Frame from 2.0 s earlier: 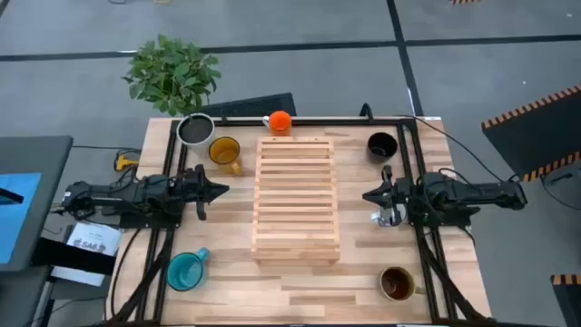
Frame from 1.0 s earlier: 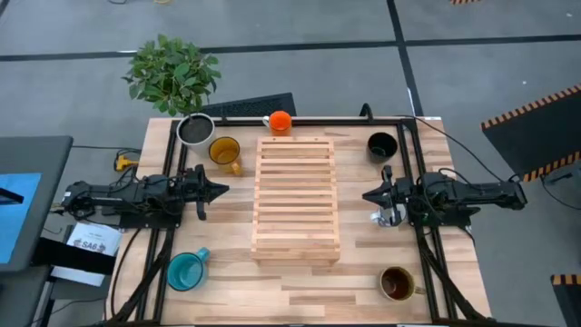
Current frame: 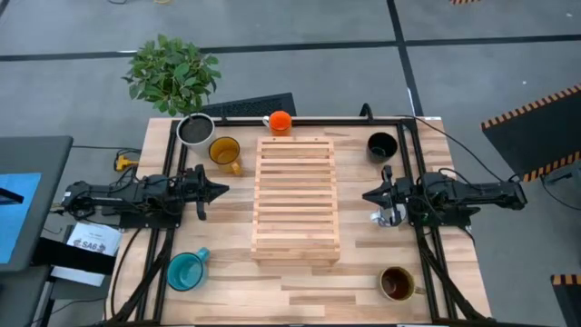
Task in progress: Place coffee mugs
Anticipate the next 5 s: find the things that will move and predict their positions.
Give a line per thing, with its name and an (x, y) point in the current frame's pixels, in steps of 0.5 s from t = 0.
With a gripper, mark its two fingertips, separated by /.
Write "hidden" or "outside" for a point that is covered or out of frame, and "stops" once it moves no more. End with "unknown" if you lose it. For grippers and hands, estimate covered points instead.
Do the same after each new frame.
amber yellow mug: (226, 155) (226, 155) (226, 155) (226, 155) (226, 155) (226, 155) (226, 155) (226, 157) (249, 150) (277, 140) (294, 139)
robot's left gripper: (230, 188)/(230, 188) (230, 188)/(230, 188) (230, 188)/(230, 188) (228, 179)/(228, 179) (242, 179)/(242, 179) (233, 159)/(235, 167) (226, 158)/(227, 170) (225, 170)/(225, 171) (225, 166)/(225, 166) (267, 150)/(267, 150) (294, 156)/(294, 156)

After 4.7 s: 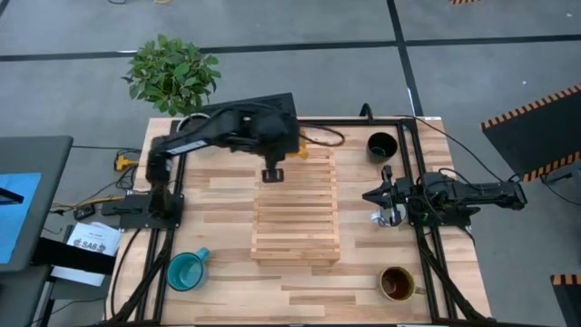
amber yellow mug: (288, 136) (298, 141) (309, 146) (318, 151) stops
robot's left gripper: (286, 150)/(286, 150) (305, 157)/(305, 157) (310, 161)/(310, 162) (311, 156)/(310, 161) (312, 149)/(311, 160) (293, 139)/(295, 150) (280, 143)/(282, 154) (253, 142)/(253, 152) (245, 138)/(245, 149) (247, 142)/(247, 153) (249, 125)/(252, 134)
robot's right gripper: (362, 197)/(362, 195) (362, 197)/(362, 195) (362, 197)/(362, 195) (362, 197)/(362, 195) (362, 197)/(362, 195) (362, 197)/(362, 195) (362, 197)/(362, 195) (381, 179)/(380, 177) (379, 146)/(378, 144) (376, 152)/(387, 151) (374, 149)/(385, 149)

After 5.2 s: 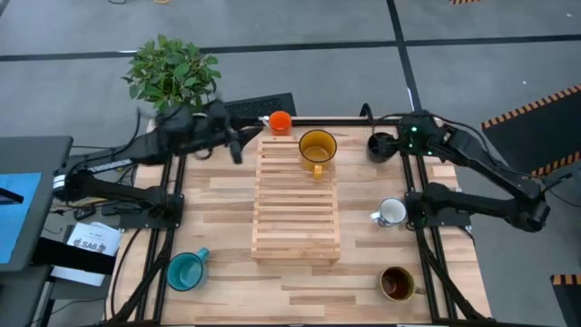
orange mug: (279, 124) (279, 124) (279, 124) (280, 124) (281, 124) (281, 119) (281, 114) (278, 130) (275, 149) stops
robot's left gripper: (260, 116)/(264, 124) (271, 107)/(277, 112) (268, 114)/(275, 117) (269, 113)/(276, 116) (274, 118)/(278, 120) (275, 119)/(275, 120) (273, 103)/(273, 103) (261, 115)/(261, 115) (268, 133)/(268, 133) (270, 139)/(270, 139) (273, 139)/(273, 139)

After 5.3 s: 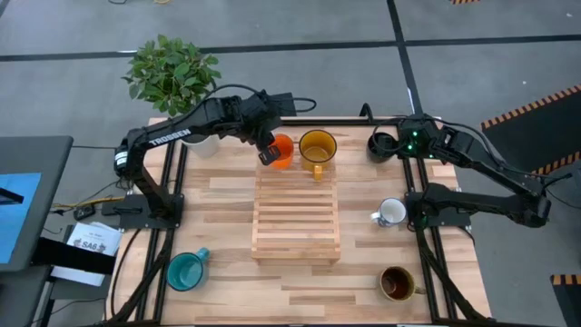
white and blue mug: (390, 213) (390, 213) (390, 213) (390, 213) (390, 213) (390, 213) (390, 213) (383, 211) (360, 202) (338, 193) (330, 190)
robot's left gripper: (273, 136)/(274, 139) (273, 118)/(277, 126) (254, 121)/(257, 128) (233, 131)/(235, 139) stops
robot's right gripper: (374, 146)/(383, 147) (374, 146)/(383, 147) (373, 147)/(383, 146) (369, 148)/(377, 147) (393, 203)/(402, 200) (394, 204)/(404, 200) (393, 207)/(402, 200) (389, 206)/(394, 202) (391, 206)/(392, 205) (348, 186)/(349, 185) (336, 187)/(337, 185)

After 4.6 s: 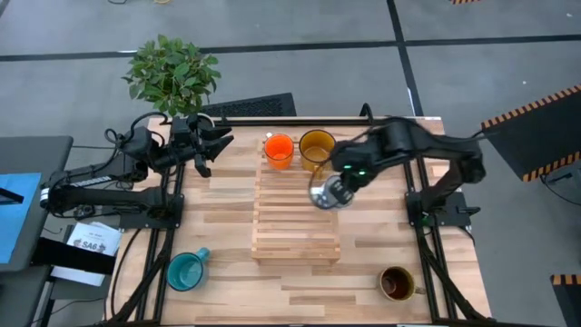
robot's left gripper: (232, 128)/(234, 135) (232, 129)/(234, 136) (232, 128)/(234, 136) (232, 129)/(234, 136) (232, 129)/(234, 136) (236, 138)/(237, 146) (238, 152)/(238, 159) (199, 228)/(198, 235) (185, 246)/(184, 255) (185, 252)/(185, 260) (186, 257)/(186, 258)
robot's right gripper: (342, 185)/(343, 184) (336, 185)/(337, 184) (332, 181)/(334, 178) (333, 183)/(339, 174) (352, 169)/(358, 156) (362, 168)/(369, 157) (357, 161)/(363, 152) (350, 166)/(357, 155) (351, 161)/(358, 151) stops

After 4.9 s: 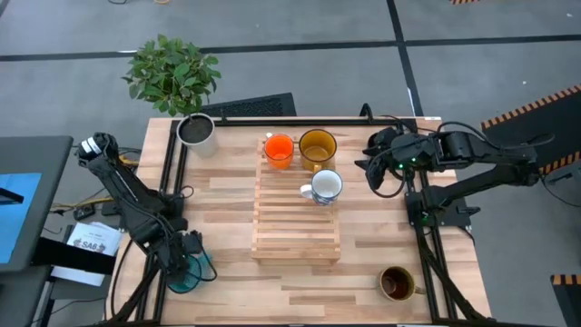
teal mug: (187, 272) (214, 249) (241, 225) (268, 201) (271, 196) (274, 192) stops
robot's left gripper: (187, 257)/(187, 258) (197, 240)/(197, 240) (247, 194)/(247, 194) (267, 182)/(267, 183) (275, 168)/(275, 171) (274, 162)/(274, 170) (248, 140)/(249, 148) (241, 153)/(241, 160) stops
robot's right gripper: (355, 162)/(362, 152) (355, 162)/(362, 152) (354, 162)/(362, 152) (354, 163)/(362, 152) (354, 163)/(362, 152) (354, 163)/(362, 152) (353, 166)/(360, 155) (352, 168)/(359, 158) (377, 227)/(383, 219) (404, 269)/(413, 259) (402, 274)/(412, 263)

